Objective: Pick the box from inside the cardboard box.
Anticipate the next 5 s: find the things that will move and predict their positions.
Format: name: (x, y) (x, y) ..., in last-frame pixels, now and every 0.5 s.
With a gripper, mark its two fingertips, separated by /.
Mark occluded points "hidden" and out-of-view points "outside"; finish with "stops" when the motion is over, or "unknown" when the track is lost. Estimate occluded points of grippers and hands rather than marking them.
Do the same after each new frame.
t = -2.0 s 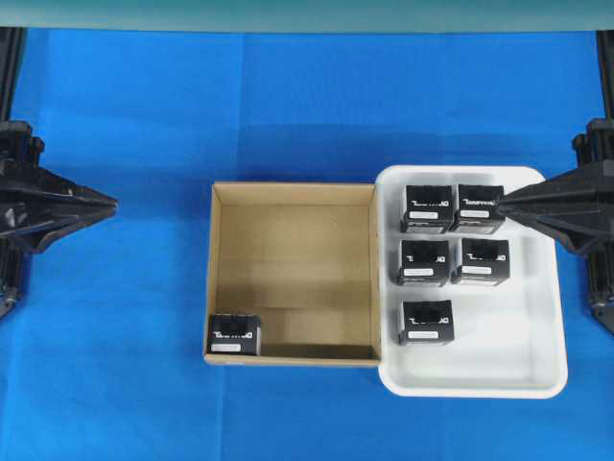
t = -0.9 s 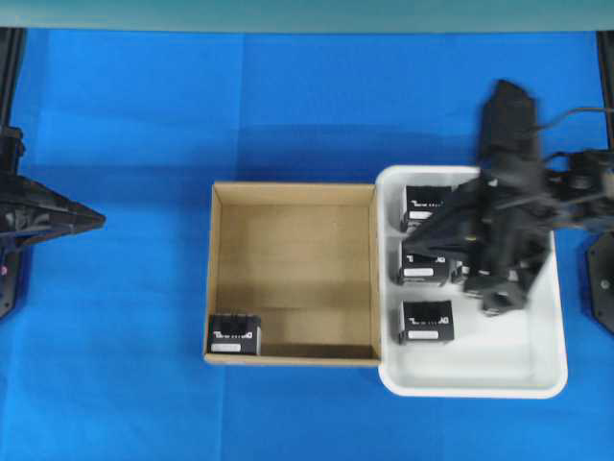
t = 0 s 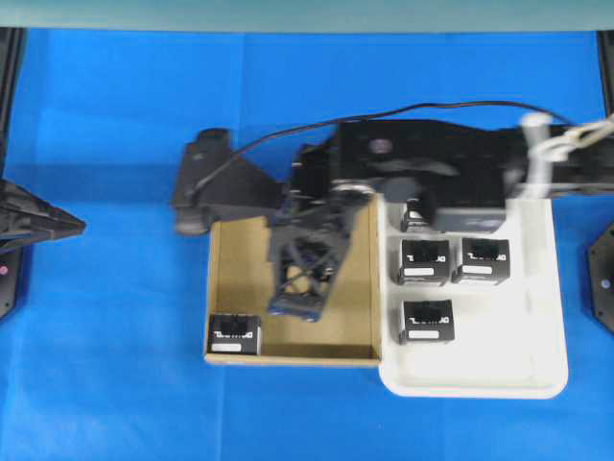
small black box with white label: (234, 334) (234, 334) (234, 334) (234, 334) (234, 334) (235, 325) (235, 315) (236, 306) (238, 269) stops
robot's left gripper: (94, 228)/(94, 228) (84, 232)/(84, 232) stops
robot's right gripper: (287, 263)/(287, 260) (253, 280)/(253, 277) (230, 315)/(231, 251) (227, 324)/(234, 264) (225, 346)/(232, 288) (223, 352)/(231, 295) (227, 345)/(236, 289) (225, 311)/(236, 256) (227, 271)/(241, 219) (220, 276)/(233, 223) (220, 250)/(227, 185)

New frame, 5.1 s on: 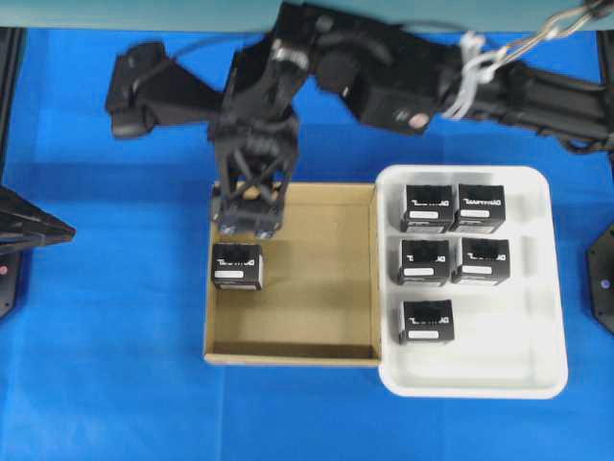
small black box with white label: (237, 266) (237, 266) (237, 266) (237, 266) (237, 266) (238, 252) (239, 237) (241, 222) (297, 199) (413, 225) (491, 267)
robot's right gripper: (228, 235)/(232, 165) (233, 222)/(234, 147) (229, 275)/(229, 209) (230, 285)/(232, 224) (231, 294)/(232, 235) (232, 300)/(234, 243) (229, 290)/(231, 255) (231, 246)/(232, 204) (291, 226)/(291, 177) (403, 249)/(403, 197) (490, 296)/(488, 249)

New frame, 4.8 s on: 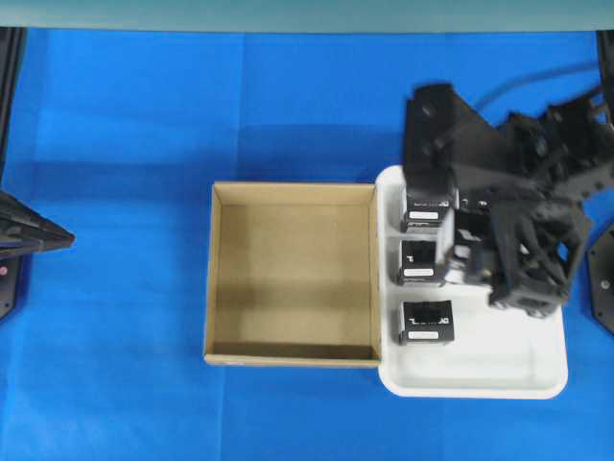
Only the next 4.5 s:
small black box with white label: (474, 248) (508, 293) (499, 316) (490, 320) stops
robot's right gripper: (469, 280)/(469, 231) (508, 322)/(505, 279) (497, 341)/(492, 301) (486, 344)/(481, 306) (479, 342)/(476, 303) (481, 352)/(476, 295) (481, 332)/(476, 268) (517, 298)/(509, 229) (522, 287)/(511, 214) (526, 275)/(513, 199)

